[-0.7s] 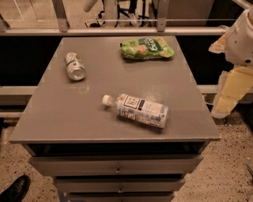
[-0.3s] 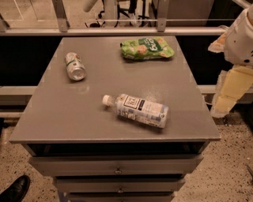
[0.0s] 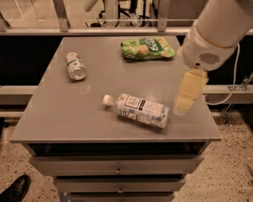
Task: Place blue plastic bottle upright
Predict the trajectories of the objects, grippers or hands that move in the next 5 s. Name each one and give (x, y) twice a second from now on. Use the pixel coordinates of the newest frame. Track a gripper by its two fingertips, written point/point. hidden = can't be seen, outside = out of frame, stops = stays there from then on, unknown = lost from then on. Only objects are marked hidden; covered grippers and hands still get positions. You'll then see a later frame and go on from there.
clear plastic bottle with blue label: (138, 110) (138, 110) (138, 110) (138, 110) (138, 110) (138, 108) (140, 99) (142, 80) (141, 67) (140, 60) (140, 62)
robot gripper: (179, 114)/(178, 53) (152, 117)/(159, 58) (132, 120)/(142, 65) (124, 124)/(135, 72) (121, 122)/(131, 85) (121, 113)/(128, 93) (121, 102)/(128, 84) (123, 80)/(130, 64) (126, 66)/(133, 49) (130, 59)/(136, 43) (134, 62)/(139, 45)

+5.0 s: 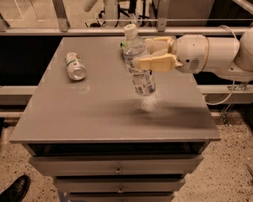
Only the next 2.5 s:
clear plastic bottle with blue label: (140, 62) (138, 69) (137, 76) (136, 82) (137, 85) (139, 87)
robot gripper: (134, 62)/(139, 45) (134, 70)/(139, 52) (134, 78)/(139, 60) (134, 84)/(139, 66) (140, 100)/(143, 64) (146, 114)/(147, 62)

